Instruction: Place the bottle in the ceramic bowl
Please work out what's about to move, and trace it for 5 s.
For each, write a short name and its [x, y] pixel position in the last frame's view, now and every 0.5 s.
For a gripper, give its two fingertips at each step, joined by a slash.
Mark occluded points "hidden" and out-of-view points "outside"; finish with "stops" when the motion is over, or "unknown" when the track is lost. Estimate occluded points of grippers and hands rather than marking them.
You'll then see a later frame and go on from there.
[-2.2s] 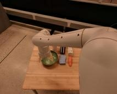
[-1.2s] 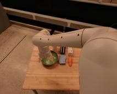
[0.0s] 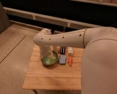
robot's right gripper: [41, 60]/[53, 59] [45, 47]/[56, 46] [46, 45]/[57, 44] [59, 44]/[69, 43] [67, 43]/[78, 43] [68, 43]/[79, 44] [71, 43]/[80, 44] [71, 45]/[79, 46] [68, 45]/[76, 46] [66, 45]/[74, 46] [67, 47]/[75, 48]

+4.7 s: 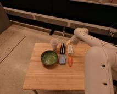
white plastic bottle: [70, 49] [70, 49] [70, 49] [70, 48] [69, 46] [68, 39] [60, 38] [54, 43] [52, 47] [50, 51] [49, 55]
robot's right gripper: [66, 45]/[74, 46] [66, 48]/[74, 49] [66, 50]/[74, 51] [65, 51]/[72, 52] [68, 50]/[69, 51] [69, 43]/[70, 43] [61, 42]/[62, 42] [54, 47]/[55, 47] [54, 48]/[55, 47] [50, 52]/[51, 52] [49, 57]/[50, 57]

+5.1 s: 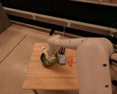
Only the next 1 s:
robot's right gripper: [49, 58]/[50, 57] [47, 59]/[51, 57] [45, 60]/[54, 55]

